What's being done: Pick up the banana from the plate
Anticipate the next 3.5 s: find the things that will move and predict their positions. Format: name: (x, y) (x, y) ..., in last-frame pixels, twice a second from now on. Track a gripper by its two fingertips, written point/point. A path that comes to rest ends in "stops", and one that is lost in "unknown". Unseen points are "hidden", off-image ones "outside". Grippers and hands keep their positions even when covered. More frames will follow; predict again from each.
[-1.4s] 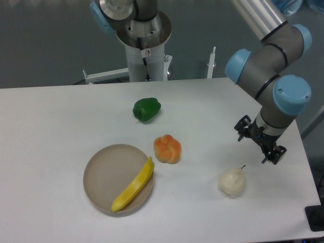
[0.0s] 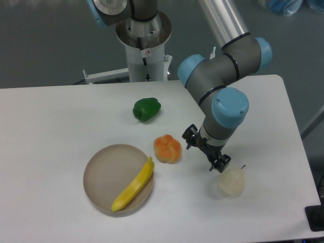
yellow banana: (135, 185) (135, 185) (135, 185) (135, 185) (135, 185) (135, 187) (146, 186) (164, 180)
gripper: (211, 169)/(190, 149) (199, 172)/(175, 156) (169, 157)/(146, 143) (165, 165)/(142, 153) (158, 168)/(141, 159) (155, 169)/(145, 164) (158, 167)/(151, 164) (198, 152)/(191, 149)

